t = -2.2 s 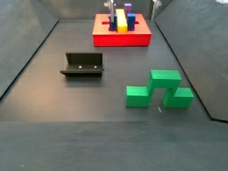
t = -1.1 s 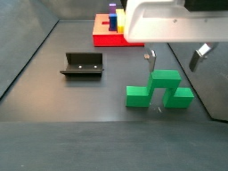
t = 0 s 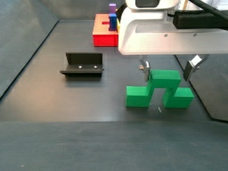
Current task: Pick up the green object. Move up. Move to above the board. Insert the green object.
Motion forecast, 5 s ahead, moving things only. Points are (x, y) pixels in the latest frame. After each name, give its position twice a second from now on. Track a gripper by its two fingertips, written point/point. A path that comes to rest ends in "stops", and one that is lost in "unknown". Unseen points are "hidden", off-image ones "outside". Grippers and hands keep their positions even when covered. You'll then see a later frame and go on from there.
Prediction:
green arch-shaped block: (161, 90) (161, 90) (161, 90) (163, 90) (165, 89) (166, 88) (166, 86) (168, 76) (166, 49) (162, 18) (160, 0)
gripper: (146, 78)/(183, 78) (146, 82)/(182, 82) (146, 86)/(181, 86) (146, 87)/(181, 87) (156, 85)/(171, 85) (157, 83)/(173, 84) (156, 84)/(172, 84) (157, 75)/(173, 75) (172, 28)/(194, 28) outside outside

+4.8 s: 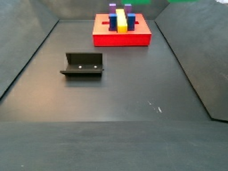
green arch-shaped block: (160, 0) hidden hidden hidden (124, 0) (124, 1) (122, 5) (121, 6) (122, 10) (121, 12) (120, 13)
gripper: outside outside outside outside outside outside outside (116, 0)/(125, 0) (117, 5)/(125, 5) (116, 6)/(125, 6) (115, 7)/(123, 7)

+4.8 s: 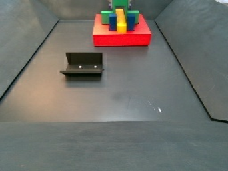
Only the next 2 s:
green arch-shaped block: (120, 13) (121, 13) (121, 13) (121, 14) (121, 18)
gripper: (115, 7)/(123, 7) (116, 7)/(125, 7) (116, 7)/(125, 7) (115, 8)/(124, 8) (116, 13)/(124, 13)

